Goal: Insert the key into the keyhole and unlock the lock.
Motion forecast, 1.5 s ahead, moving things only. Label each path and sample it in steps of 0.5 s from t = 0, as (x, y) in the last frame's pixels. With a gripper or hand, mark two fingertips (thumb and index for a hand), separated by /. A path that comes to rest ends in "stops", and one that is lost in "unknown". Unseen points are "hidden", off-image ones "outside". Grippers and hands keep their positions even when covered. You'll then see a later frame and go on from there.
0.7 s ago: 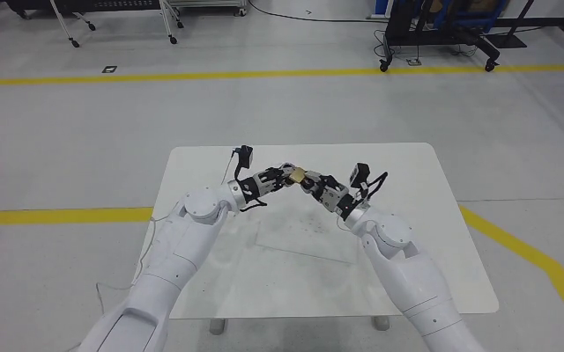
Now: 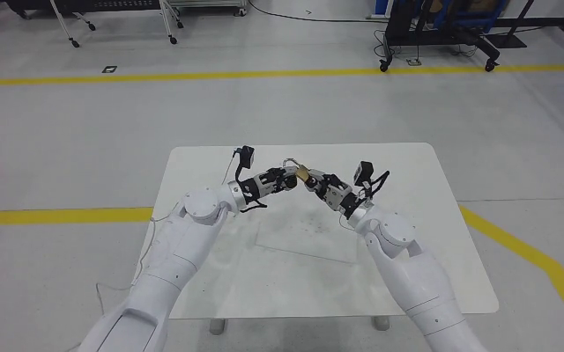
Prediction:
brass padlock: (299, 171) (318, 174) (315, 212) (321, 224)
robot's left gripper: (295, 175)/(298, 166) (289, 181)/(293, 157) (285, 175)/(286, 151) (283, 174)/(285, 150)
robot's right gripper: (308, 170)/(308, 172) (329, 172)/(329, 173) (321, 211)/(322, 213) (341, 189)/(351, 221)

